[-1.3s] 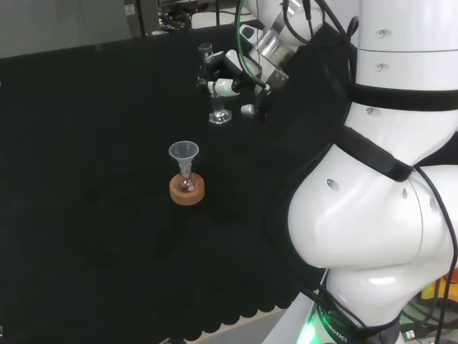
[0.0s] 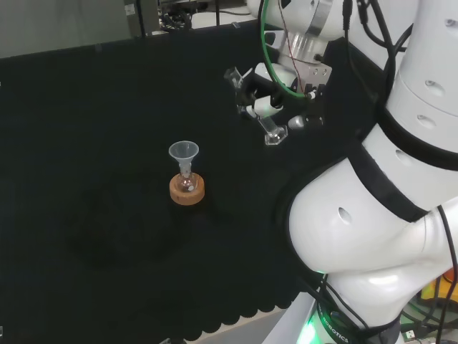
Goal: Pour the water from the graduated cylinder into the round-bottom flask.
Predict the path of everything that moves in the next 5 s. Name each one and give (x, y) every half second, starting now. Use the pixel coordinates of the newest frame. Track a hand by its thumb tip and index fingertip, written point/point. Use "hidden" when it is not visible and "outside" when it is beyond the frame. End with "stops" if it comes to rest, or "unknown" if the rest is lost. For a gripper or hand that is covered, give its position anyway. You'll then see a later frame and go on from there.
clear graduated cylinder: (254, 105) (253, 125) (245, 136) (238, 141) (231, 134) (225, 119) (232, 133) (235, 139) hidden hidden hidden
black and white robot hand: (240, 111)/(240, 95) (239, 134)/(237, 117) (232, 147)/(228, 127) (225, 153)/(220, 132) (219, 147)/(213, 126) (213, 133)/(206, 113) (221, 148)/(213, 127) (224, 155)/(215, 134) (224, 155)/(214, 135) stops

